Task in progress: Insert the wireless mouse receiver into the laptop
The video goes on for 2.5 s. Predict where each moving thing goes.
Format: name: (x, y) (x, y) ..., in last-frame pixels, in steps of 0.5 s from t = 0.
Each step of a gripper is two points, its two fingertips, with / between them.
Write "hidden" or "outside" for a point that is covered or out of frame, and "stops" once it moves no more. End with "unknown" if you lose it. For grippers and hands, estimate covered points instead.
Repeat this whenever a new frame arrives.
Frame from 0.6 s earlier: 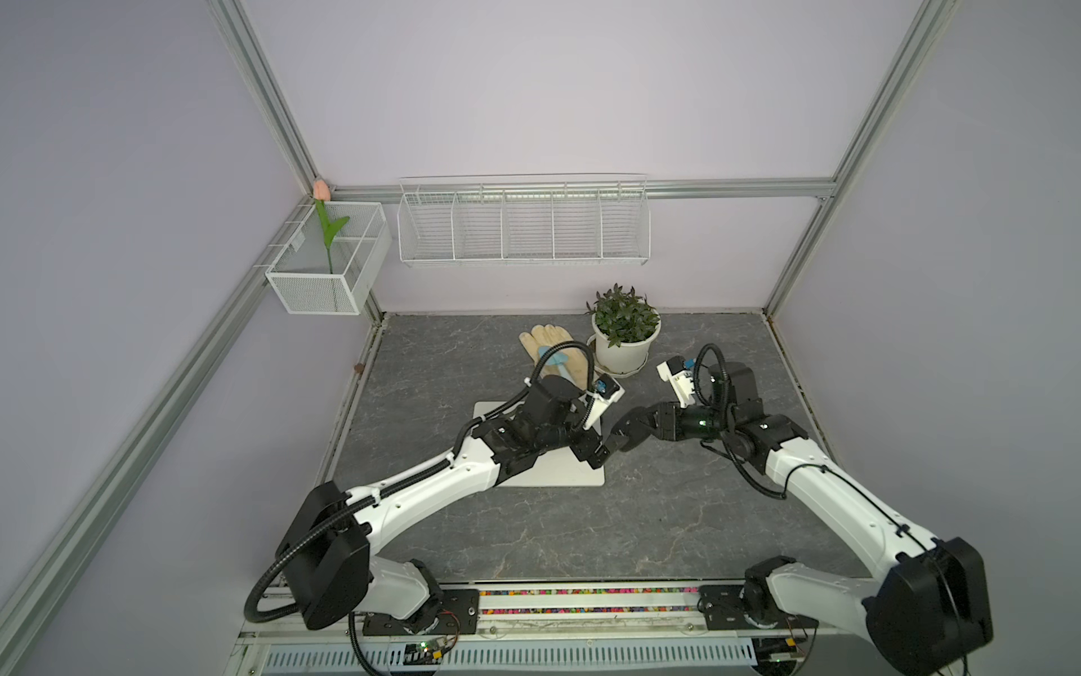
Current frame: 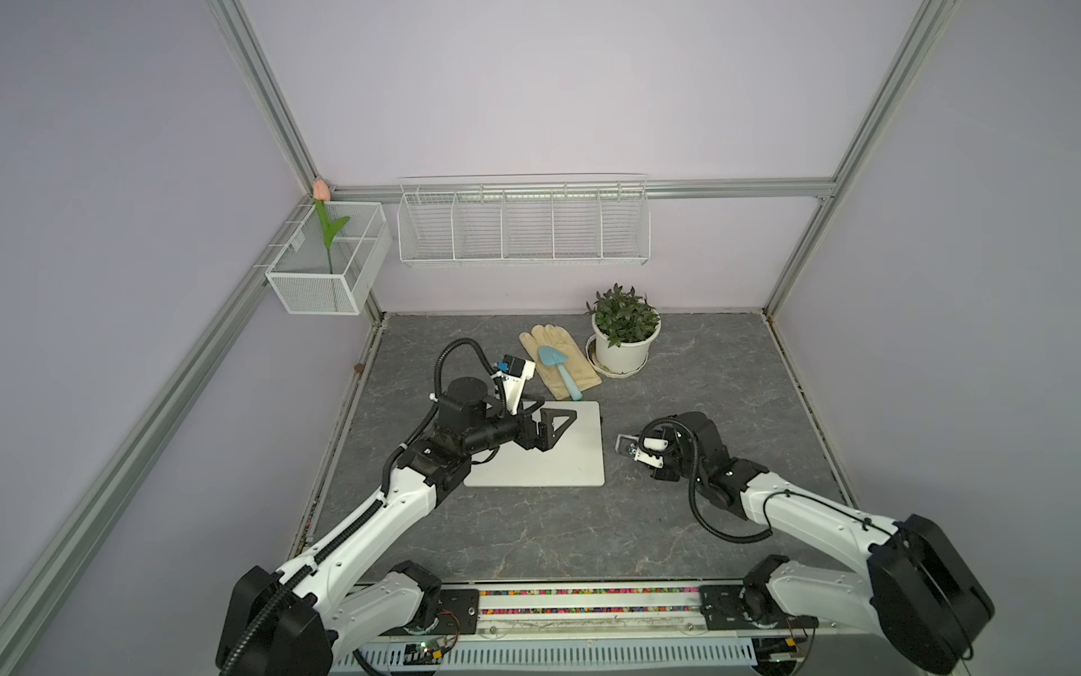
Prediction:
robot's left gripper: (545, 401)/(574, 415) (537, 404)/(568, 417) (531, 404)/(564, 416) (411, 375)/(458, 365) (402, 410)/(444, 400) (409, 404)/(450, 396)
robot's right gripper: (639, 447)/(642, 434) (638, 463)/(637, 446) (648, 499)/(643, 464) (669, 397)/(701, 376) (694, 423)/(729, 419) (700, 399)/(734, 397)

